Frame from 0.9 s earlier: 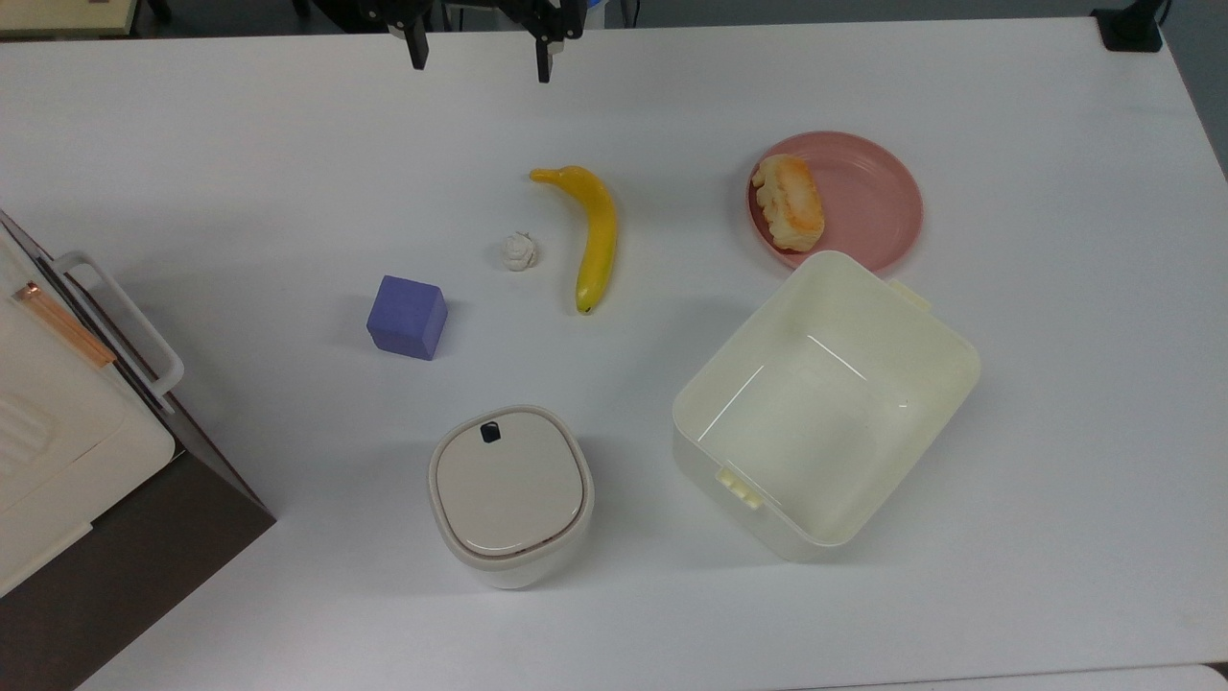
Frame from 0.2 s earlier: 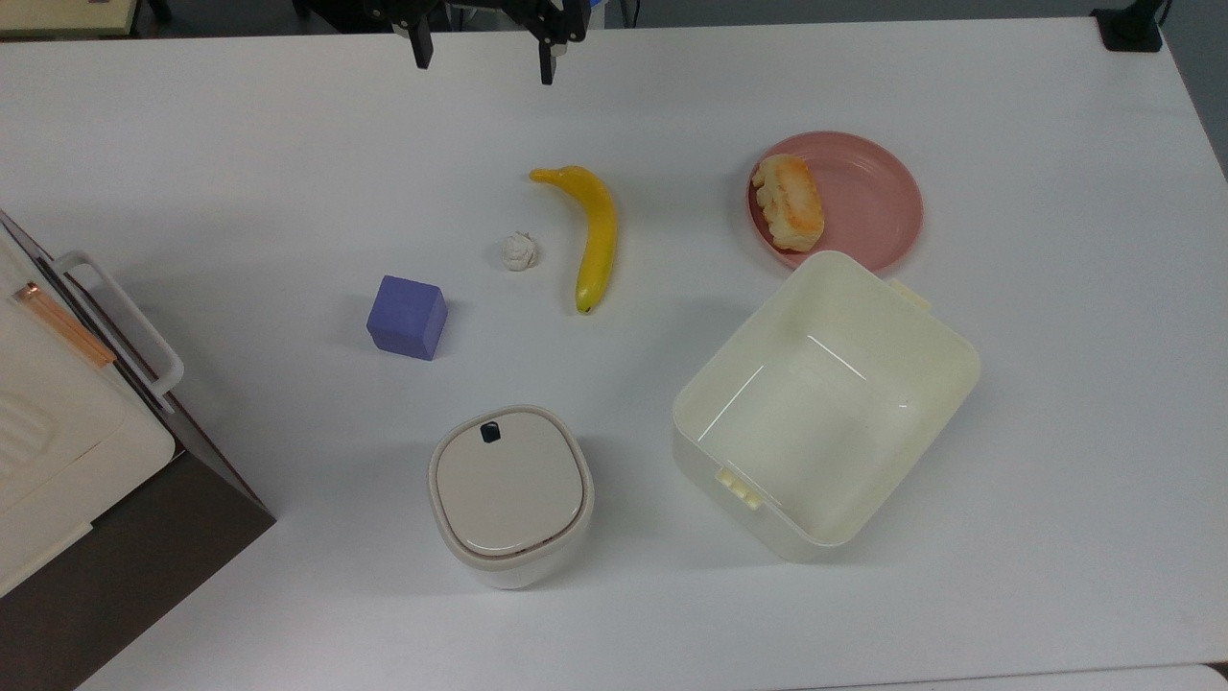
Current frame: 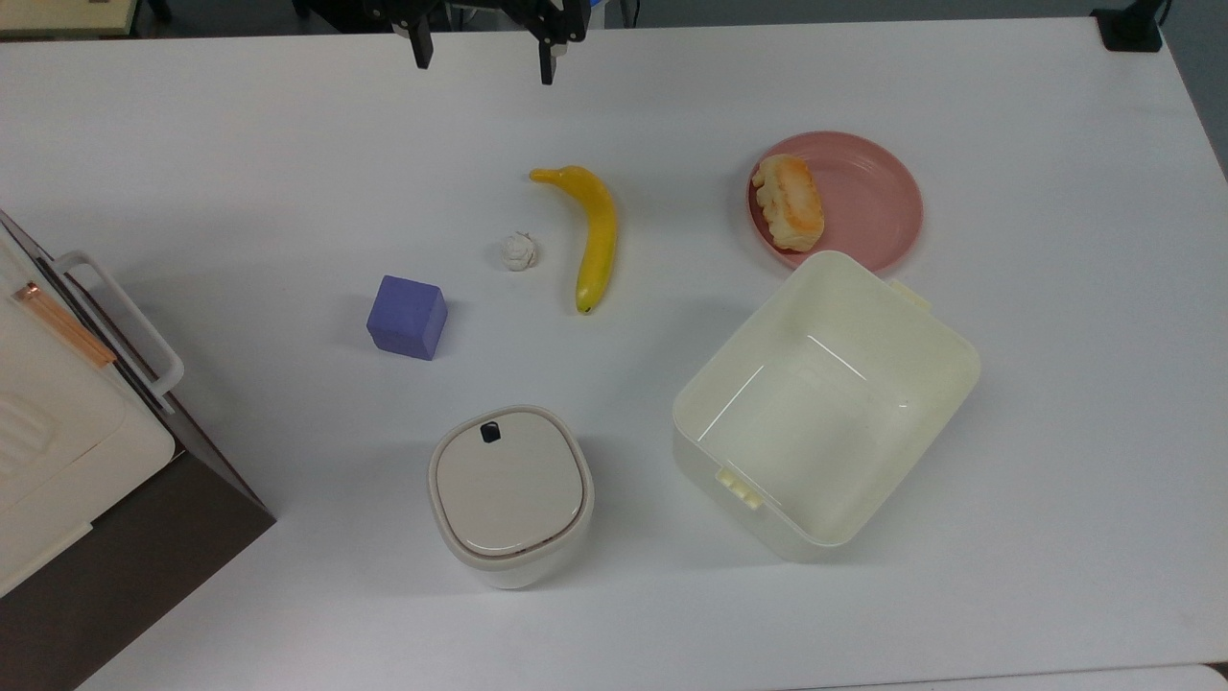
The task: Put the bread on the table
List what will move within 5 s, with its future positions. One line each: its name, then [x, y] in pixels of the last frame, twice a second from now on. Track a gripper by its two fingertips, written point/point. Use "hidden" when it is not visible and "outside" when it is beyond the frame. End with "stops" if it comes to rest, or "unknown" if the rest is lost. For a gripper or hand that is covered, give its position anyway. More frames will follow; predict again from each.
golden bread roll: [789, 202] [789, 202] [789, 202] [789, 202] [789, 202] [789, 202] [795, 204] [794, 217] [772, 196] [688, 193] [629, 225]
pink plate: [835, 203] [835, 203] [835, 203] [835, 203] [835, 203] [835, 203] [834, 204] [814, 215] stops
gripper: [432, 65]/[544, 79] [434, 65]/[546, 79] [466, 78]/[576, 88] [515, 110]/[619, 116] [568, 119]/[669, 118] [700, 152]/[783, 153] [730, 168]/[804, 174] [755, 201]/[812, 206] [763, 196]/[774, 196] [692, 159]/[701, 158] [590, 188]/[599, 188]

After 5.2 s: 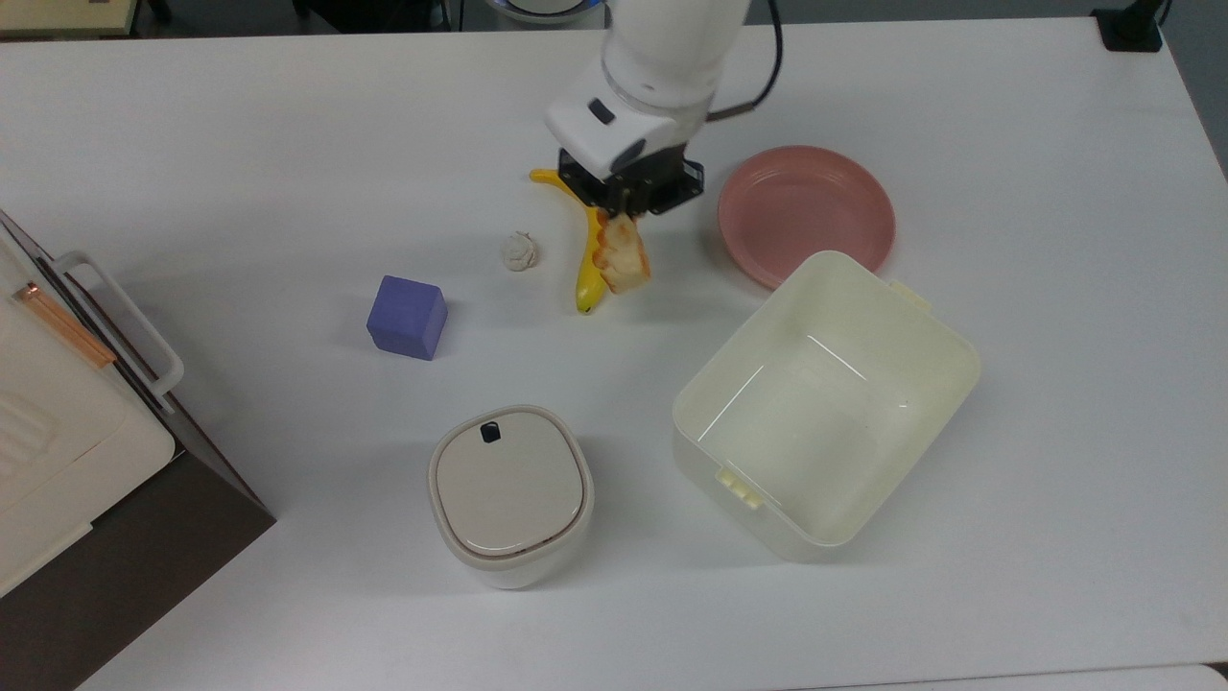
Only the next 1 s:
golden bread roll: [618, 248] [653, 234] [657, 220]
yellow banana: [593, 228] [571, 220] [562, 217]
gripper: [612, 220]/[621, 221] [637, 229]/[691, 234] [536, 151]/[633, 169]

